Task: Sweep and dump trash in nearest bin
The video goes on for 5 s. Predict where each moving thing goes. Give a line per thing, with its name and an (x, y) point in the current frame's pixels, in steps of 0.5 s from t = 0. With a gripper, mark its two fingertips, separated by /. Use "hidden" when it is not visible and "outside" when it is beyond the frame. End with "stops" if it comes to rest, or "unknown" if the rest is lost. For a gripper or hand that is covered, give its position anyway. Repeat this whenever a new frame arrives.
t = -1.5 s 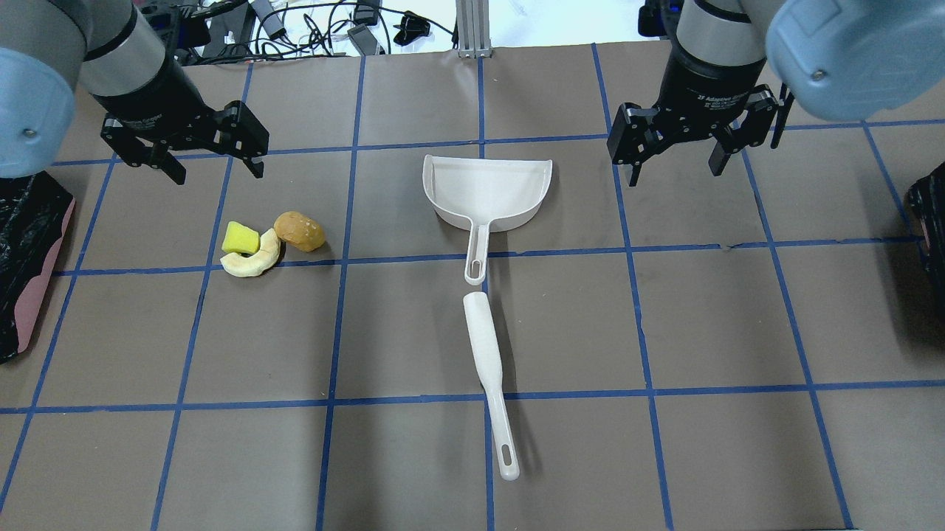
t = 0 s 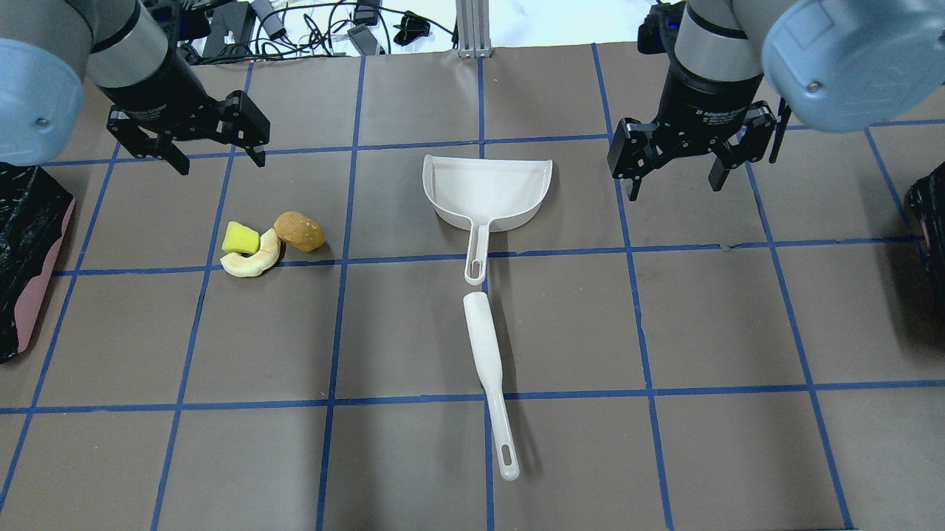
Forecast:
white dustpan: (486, 201) (486, 201) (486, 201) (486, 201) (486, 201) (486, 201) (486, 201) (486, 201) (495, 201) (496, 180) (429, 127)
white hand brush: (490, 378) (490, 378) (490, 378) (490, 378) (490, 378) (490, 378) (490, 378) (490, 378) (489, 381) (487, 379) (481, 358)
robot's left gripper: (190, 168)/(260, 161) (209, 118)/(276, 112) (307, 127)/(370, 123) (374, 144)/(433, 145) (410, 172)/(467, 176) (436, 209)/(489, 216) (452, 235)/(501, 244) (458, 246)/(497, 253) (471, 251)/(490, 254) (467, 235)/(486, 239) (398, 171)/(416, 176)
robot's right gripper: (632, 195)/(709, 187) (618, 204)/(695, 197) (590, 208)/(663, 203) (526, 286)/(596, 284) (472, 367)/(536, 361) (485, 416)/(539, 406) (482, 413)/(533, 404) (481, 411)/(517, 404) (484, 421)/(512, 416) (486, 422)/(503, 419) (481, 405)/(498, 402)

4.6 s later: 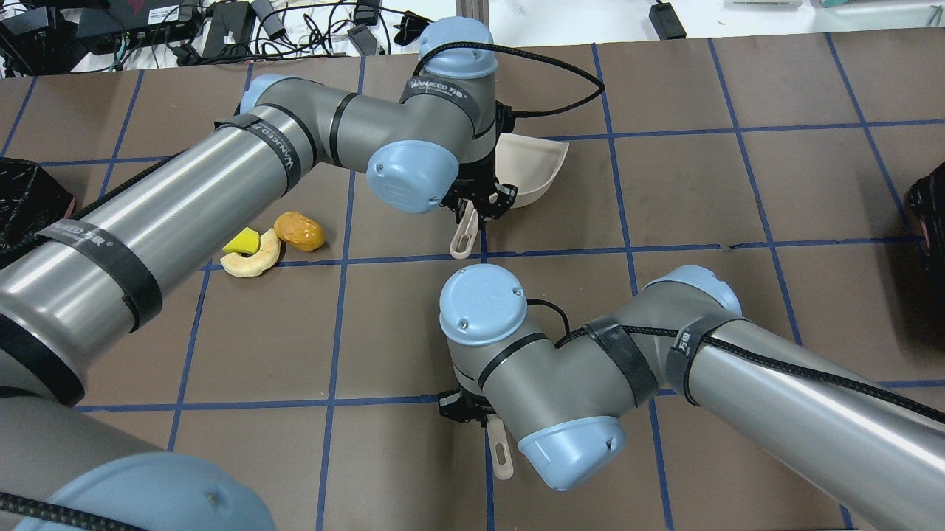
white dustpan: (495, 173) (410, 115) (264, 111) (167, 152) (133, 187) (141, 214) (149, 241) stops
white hand brush: (486, 378) (479, 353) (468, 295) (441, 241) (403, 217) (366, 232) (329, 247) (296, 246) (265, 242) (235, 240) (206, 245)
yellow sponge piece: (241, 237) (241, 237) (241, 237) (241, 237) (241, 237) (241, 237) (241, 237) (225, 237) (206, 236) (183, 231) (165, 227)
pale curved pastry: (254, 258) (254, 258) (254, 258) (254, 258) (253, 258) (252, 259) (251, 260) (240, 262) (227, 266) (205, 268) (191, 274)
robot's left gripper: (461, 223)/(480, 227) (364, 158)/(382, 164) (182, 147)/(198, 156) (52, 169)/(59, 184) (27, 186)/(26, 203) (47, 204)/(40, 220) (62, 213)/(53, 229) stops
robot's right gripper: (486, 420)/(502, 417) (478, 397)/(495, 395) (464, 340)/(482, 339) (437, 289)/(455, 289) (391, 252)/(407, 253) (348, 280)/(363, 282) (314, 291)/(329, 294) (283, 277)/(297, 281) (250, 279)/(264, 284) (211, 275)/(226, 280) (182, 280)/(197, 285)

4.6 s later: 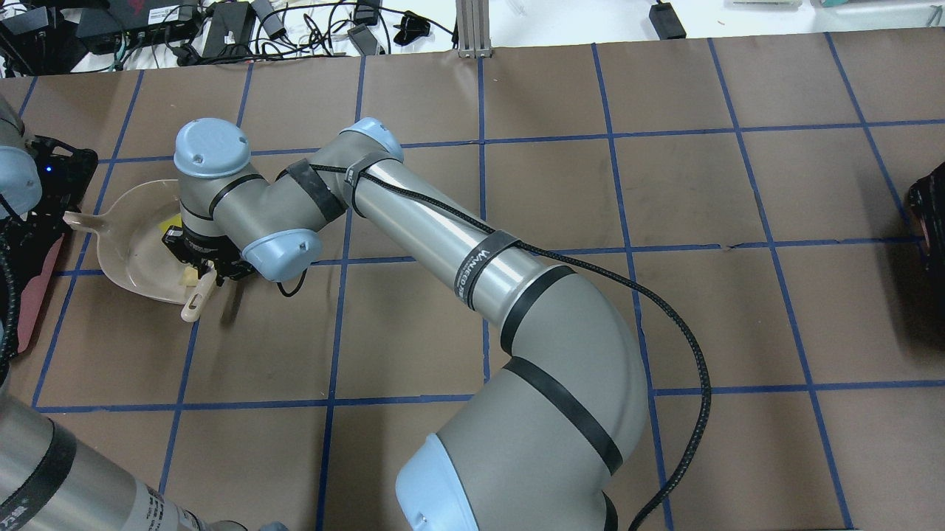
white dustpan: (154, 240) (154, 240) (154, 238) (155, 236) (154, 221) (154, 204) (78, 175) (15, 159) (0, 165) hidden hidden
white hand brush: (229, 240) (200, 246) (177, 246) (155, 246) (179, 214) (207, 179) (343, 216) (459, 266) (496, 322) (500, 353) (495, 372)
yellow sponge piece: (177, 229) (161, 226) hidden hidden hidden (148, 192) (62, 182) (0, 176) hidden hidden hidden
pale curved pastry: (199, 268) (189, 275) (186, 273) (183, 270) (185, 252) (186, 234) (106, 207) (47, 189) hidden hidden hidden
robot's left gripper: (68, 214)/(61, 230) (68, 213)/(60, 229) (69, 213)/(62, 228) (69, 212)/(62, 227) (73, 205)/(67, 221) (65, 194)/(63, 211) outside outside outside outside outside
robot's right gripper: (206, 276)/(220, 281) (173, 279)/(188, 284) (148, 277)/(164, 283) (125, 270)/(141, 277) (112, 236)/(129, 245) (182, 205)/(199, 213) (336, 228)/(353, 232) (454, 316)/(471, 319) (489, 363)/(506, 364) (494, 398)/(511, 398) (491, 413)/(508, 413)

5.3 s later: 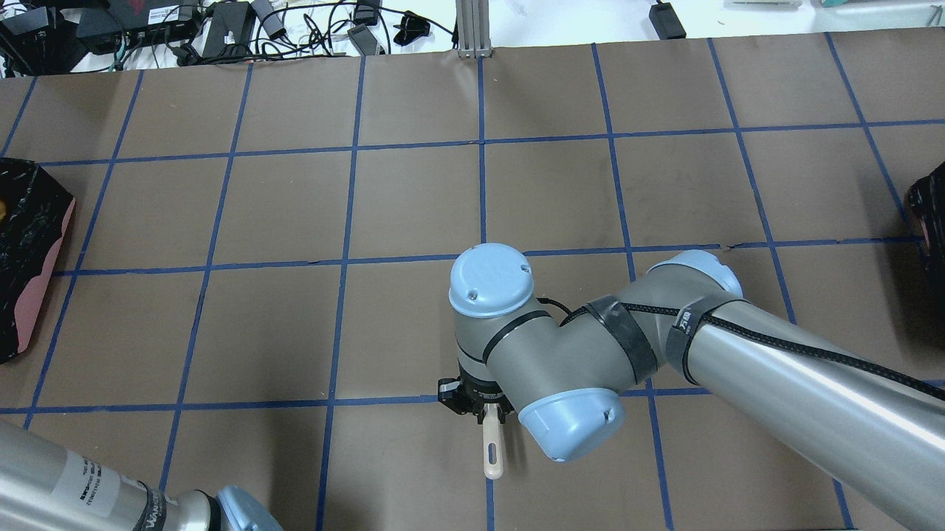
white dustpan: hidden hidden hidden hidden hidden (59, 69) (190, 53) (301, 89) (392, 128) (444, 162) (465, 180)
robot's left gripper: outside outside outside outside outside outside (102, 79)/(118, 95) (266, 133)/(286, 139) (358, 184)/(377, 186) (421, 214)/(440, 216) (450, 234)/(470, 237)
robot's right gripper: (483, 418)/(500, 417) (471, 414)/(508, 412) (446, 383)/(508, 381) (464, 325)/(534, 316) (570, 219)/(648, 208) (655, 140)/(740, 128) (652, 132)/(735, 121) (654, 128)/(737, 117) (663, 129)/(746, 116) stops

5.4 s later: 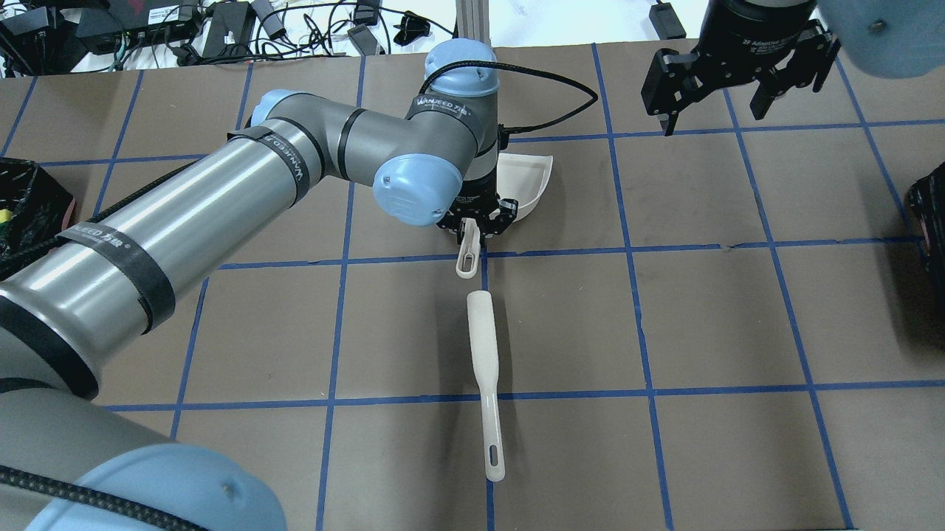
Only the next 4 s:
robot's left gripper: (461, 242)/(480, 244) (466, 244)/(486, 245) (472, 247)/(491, 248) (476, 248)/(497, 249) (448, 221)/(501, 220) (338, 151)/(396, 148) (194, 119)/(260, 119) (194, 116)/(262, 113) (201, 128)/(271, 127)

